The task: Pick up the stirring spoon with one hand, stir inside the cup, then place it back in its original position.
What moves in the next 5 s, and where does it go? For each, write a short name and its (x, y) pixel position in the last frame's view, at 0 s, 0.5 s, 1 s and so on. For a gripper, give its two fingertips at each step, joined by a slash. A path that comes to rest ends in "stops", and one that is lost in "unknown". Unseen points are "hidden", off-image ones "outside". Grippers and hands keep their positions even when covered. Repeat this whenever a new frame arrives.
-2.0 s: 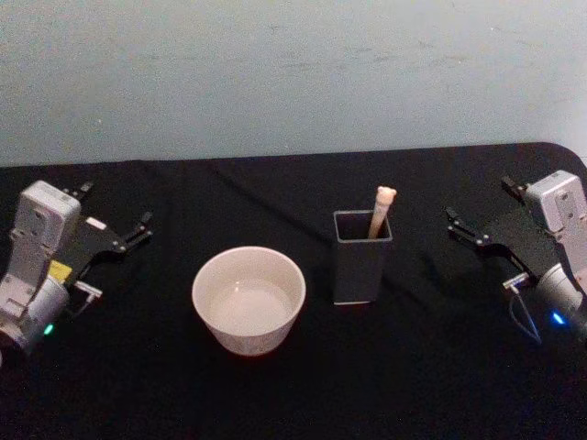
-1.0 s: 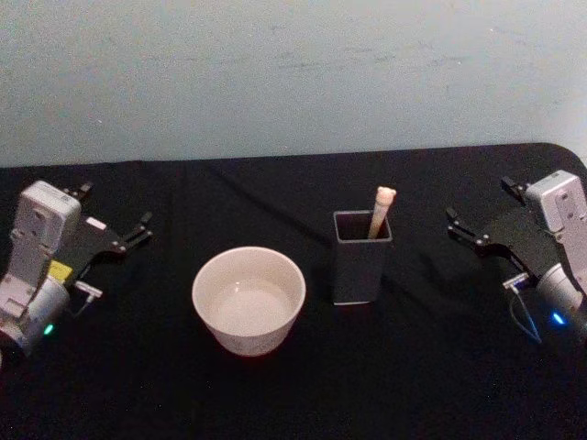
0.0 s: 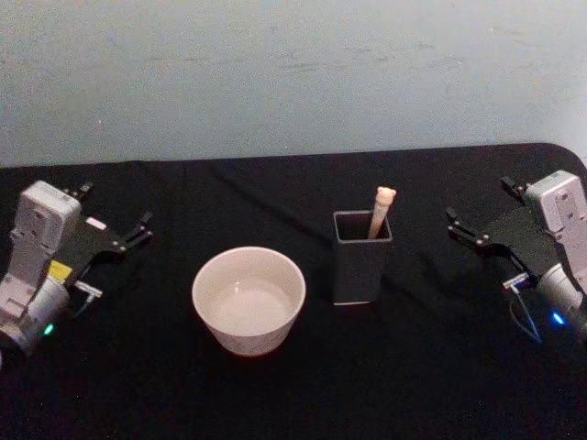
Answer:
metal spoon with beige handle: (372, 236) (372, 236) (372, 236) (372, 236) (372, 236) (372, 236) (372, 236) (371, 237) (369, 240) (369, 240) (373, 211)
robot's right gripper: (454, 213)/(506, 183) (452, 213)/(504, 183) (434, 214)/(481, 183) (403, 235)/(438, 200) (371, 224)/(401, 187) (358, 225)/(387, 187) (359, 224)/(387, 187) (362, 216)/(381, 192) (371, 209)/(377, 200) (371, 209)/(377, 201) (380, 174)/(387, 165)

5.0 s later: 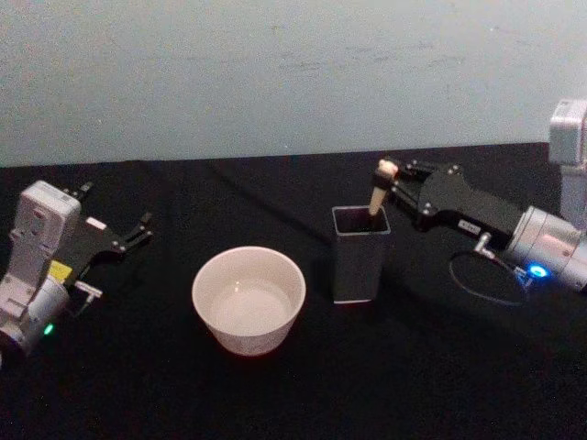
metal spoon with beige handle: (373, 211) (377, 166) (327, 176) (289, 206) (258, 251) (255, 261) (259, 264) (275, 279) (249, 297) (252, 263) (252, 273)
robot's right gripper: (380, 174)/(387, 165) (393, 127)/(400, 118) (353, 119)/(360, 109) (282, 185)/(287, 173) (254, 226)/(260, 214) (247, 241)/(252, 230) (257, 237)/(262, 225) (276, 250)/(281, 238) (249, 270)/(254, 257) (250, 235)/(256, 223) (261, 233)/(267, 222)

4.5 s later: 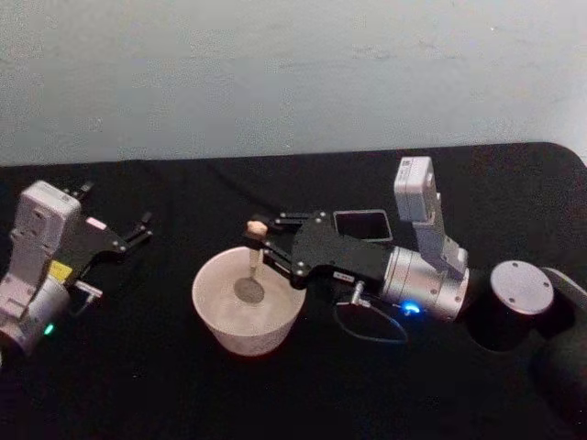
metal spoon with beige handle: (252, 263) (252, 273) (251, 282) (250, 291) (256, 263) (254, 271) (251, 287) (242, 274) (251, 258) (268, 265) (260, 285)
robot's right gripper: (250, 235)/(256, 223) (261, 233)/(267, 222) (278, 250)/(284, 238) (250, 262)/(255, 250) (252, 229)/(258, 218) (264, 226)/(271, 215) (265, 259)/(270, 247) (233, 245)/(238, 233) (249, 228)/(255, 218) (265, 229)/(272, 219) (265, 259)/(270, 247)

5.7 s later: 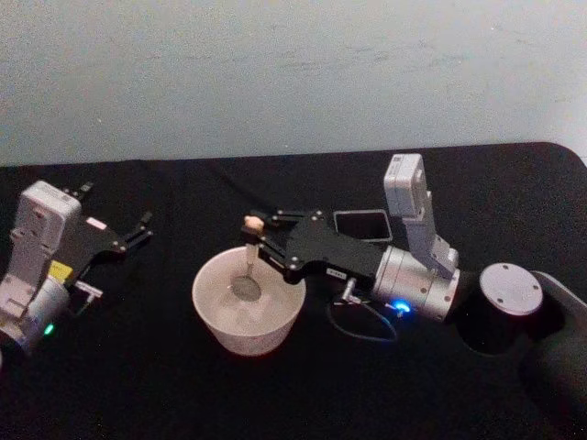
metal spoon with beige handle: (249, 259) (262, 251) (265, 236) (304, 176) (362, 161) (369, 187) (364, 216) (363, 237) stops
robot's right gripper: (247, 230)/(254, 219) (259, 225)/(265, 215) (265, 205)/(272, 195) (313, 139)/(320, 128) (373, 125)/(381, 115) (379, 149)/(386, 139) (367, 186)/(374, 177) (363, 205)/(370, 197) (365, 210)/(373, 203) (365, 212)/(372, 205) (356, 219)/(377, 200)

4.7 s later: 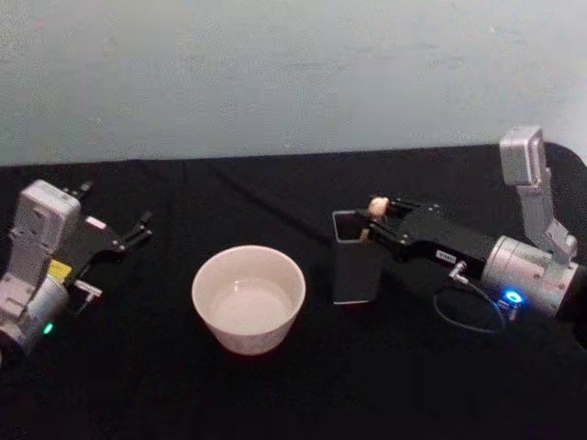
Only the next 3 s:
robot's right gripper: (362, 215)/(373, 205) (353, 222)/(381, 196) (354, 210)/(389, 178) (405, 148)/(454, 123) (405, 206)/(453, 184) stops

